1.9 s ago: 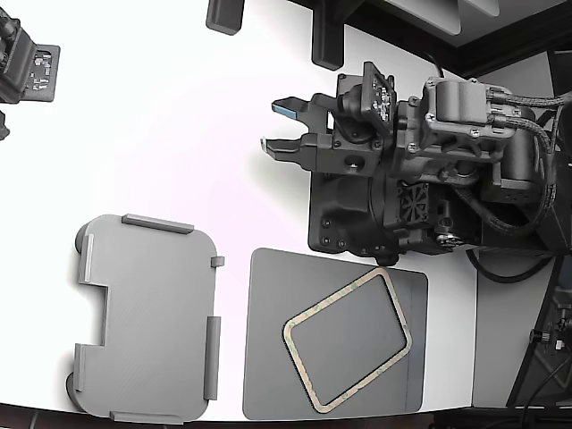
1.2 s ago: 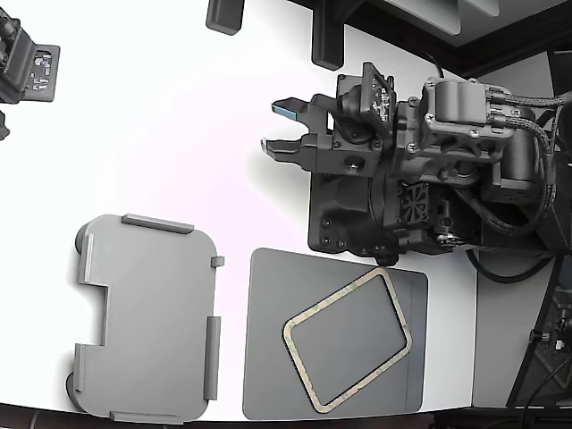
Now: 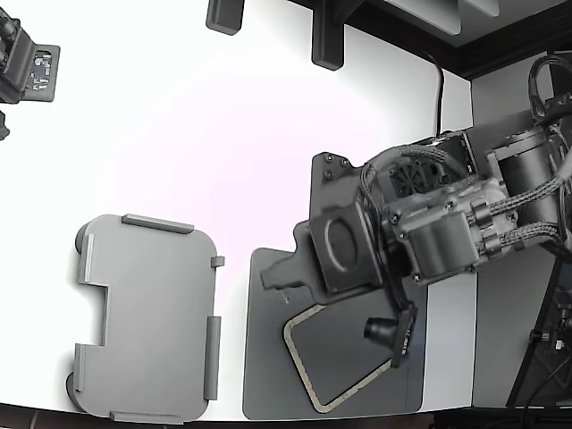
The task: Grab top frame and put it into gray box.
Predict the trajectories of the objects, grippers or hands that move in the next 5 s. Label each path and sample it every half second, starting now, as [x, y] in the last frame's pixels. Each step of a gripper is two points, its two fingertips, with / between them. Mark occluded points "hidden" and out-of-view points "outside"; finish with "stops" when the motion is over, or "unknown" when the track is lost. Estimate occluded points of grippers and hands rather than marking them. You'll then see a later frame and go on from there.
right gripper: [263, 279]/[282, 293] [315, 340]/[317, 310] [333, 328]/[340, 365] [350, 347]/[357, 382] [361, 360]/[368, 387] [372, 362]/[377, 383] [381, 359]/[385, 376] [379, 359]/[385, 376] [378, 360]/[384, 376] stops

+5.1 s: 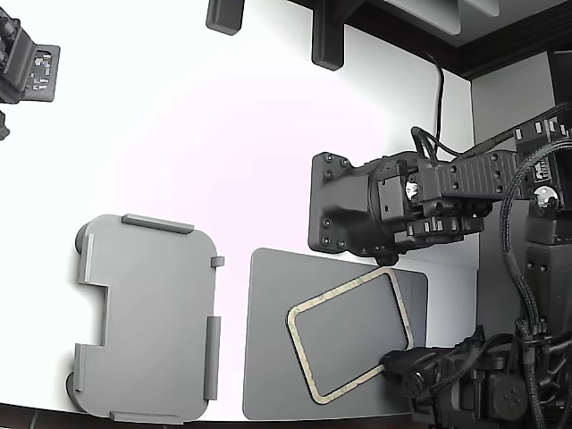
tan rectangular frame: [352, 332] [358, 342] [365, 351] [333, 380] [260, 395] [206, 358] [185, 346] [165, 334] [155, 330] [155, 324] [156, 320]
right gripper: [380, 361]/[382, 371] [387, 372]/[390, 381] [371, 401]/[369, 414] [311, 394]/[312, 405] [253, 328]/[252, 345] [208, 281]/[206, 299] [209, 287]/[206, 302] [210, 293]/[206, 305] [207, 300]/[202, 310] [207, 294]/[203, 303] [210, 288]/[206, 298]

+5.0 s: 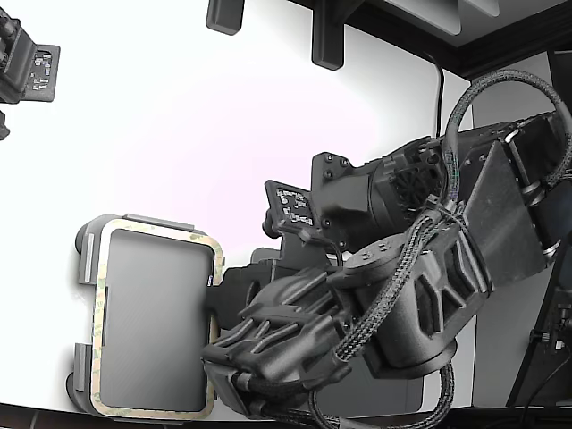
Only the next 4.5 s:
right gripper: [210, 288]/[206, 298] [209, 287]/[204, 297] [207, 286]/[202, 296] [206, 285]/[201, 295] [205, 285]/[199, 295] [204, 286]/[198, 296] [203, 272]/[185, 284] [202, 254]/[170, 270] [233, 114]/[212, 145] [274, 88]/[262, 126]

